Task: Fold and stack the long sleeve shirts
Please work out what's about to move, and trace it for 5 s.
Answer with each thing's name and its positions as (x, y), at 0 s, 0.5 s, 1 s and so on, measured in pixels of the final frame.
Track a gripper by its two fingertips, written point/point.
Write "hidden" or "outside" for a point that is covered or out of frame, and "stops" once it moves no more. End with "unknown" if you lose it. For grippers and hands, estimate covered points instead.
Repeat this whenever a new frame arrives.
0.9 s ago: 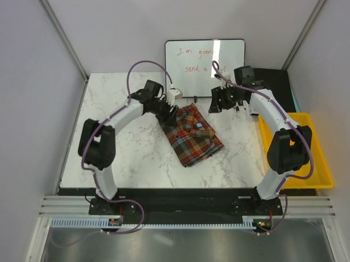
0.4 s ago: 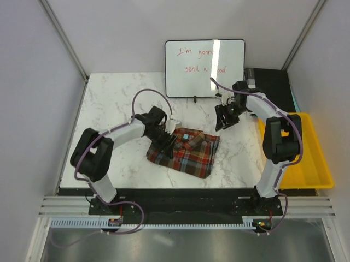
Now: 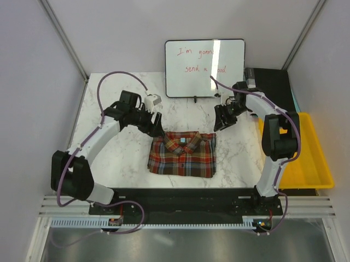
folded red plaid shirt: (183, 154) (183, 154) (183, 153) (179, 149) (178, 148) (178, 148) (148, 135) (123, 109) (121, 102) stops
robot's left gripper: (156, 129)/(165, 135) (151, 131)/(159, 134) (157, 133)/(158, 134) (153, 130)/(153, 130) (145, 111)/(160, 115) (173, 142)/(190, 147) (147, 133)/(163, 135) (114, 105)/(128, 109) (112, 83)/(127, 88) (110, 109)/(126, 114) (115, 125)/(129, 126)
robot's right gripper: (214, 130)/(219, 129) (213, 134)/(218, 133) (214, 135)/(214, 135) (209, 132)/(210, 131) (213, 115)/(226, 112) (219, 116)/(232, 114) (222, 115)/(235, 114) (223, 115)/(236, 114) (222, 116)/(235, 115) (221, 111)/(234, 110) (221, 112)/(234, 111)

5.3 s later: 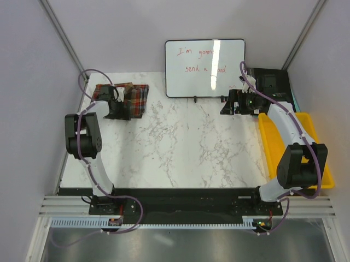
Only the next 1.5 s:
folded red plaid shirt: (121, 101) (121, 89) stops
robot's left gripper: (115, 118)/(130, 119) (118, 105)/(132, 105) (116, 95)/(131, 96) (116, 121)/(132, 123)
robot's right gripper: (221, 112)/(234, 112) (221, 113)/(234, 113) (224, 107)/(238, 106) (227, 125)/(242, 124)

